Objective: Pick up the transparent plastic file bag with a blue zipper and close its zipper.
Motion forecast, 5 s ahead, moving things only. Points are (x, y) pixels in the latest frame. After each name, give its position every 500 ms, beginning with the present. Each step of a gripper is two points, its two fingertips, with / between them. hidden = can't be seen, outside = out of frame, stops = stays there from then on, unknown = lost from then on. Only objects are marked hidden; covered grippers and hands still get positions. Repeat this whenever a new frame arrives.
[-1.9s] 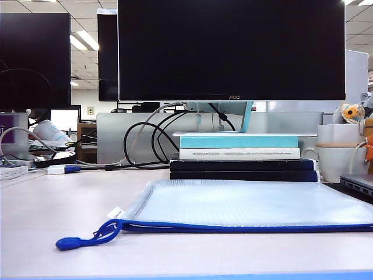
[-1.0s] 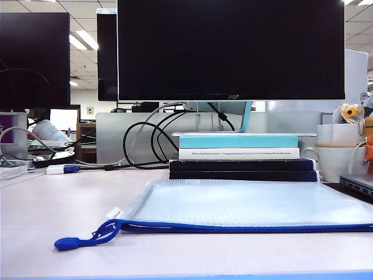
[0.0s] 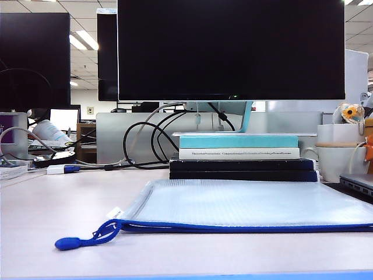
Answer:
transparent mesh file bag with blue zipper: (249, 205) (249, 205) (249, 205) (249, 205) (249, 205) (250, 205) (252, 204) (222, 159) (229, 106) (229, 82) (211, 63)
robot's left gripper: outside outside outside outside outside outside outside/(0, 104) (8, 67)/(32, 67) (55, 7)/(72, 12) outside outside
robot's right gripper: outside (198, 63)/(200, 64) (122, 139)/(132, 143) (97, 232)/(107, 217) (96, 237)/(104, 222) (94, 262)/(95, 258) (83, 202)/(85, 201) (86, 50)/(88, 51) outside outside outside

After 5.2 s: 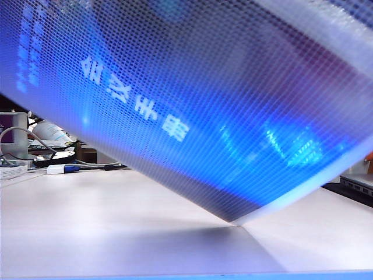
transparent mesh file bag with blue zipper: (203, 55) (193, 57) (188, 66) (176, 79) (163, 89) (146, 99) (143, 107) (152, 125) (171, 159) (175, 167) (168, 190)
robot's left gripper: outside outside outside outside outside (101, 21)/(102, 21) (98, 32)/(99, 32) (106, 74)/(107, 74) (127, 136)/(128, 136) (141, 149)/(142, 149) (143, 171)/(144, 171)
robot's right gripper: outside outside outside outside outside outside (345, 11)/(346, 11) outside outside outside outside

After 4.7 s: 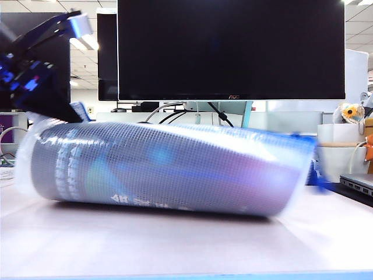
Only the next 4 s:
transparent mesh file bag with blue zipper: (166, 167) (168, 201) (168, 213) stops
robot's left gripper: (129, 158)/(130, 159) (138, 174)/(139, 174) (157, 104)/(167, 78) (68, 13)/(81, 10) outside outside outside outside outside

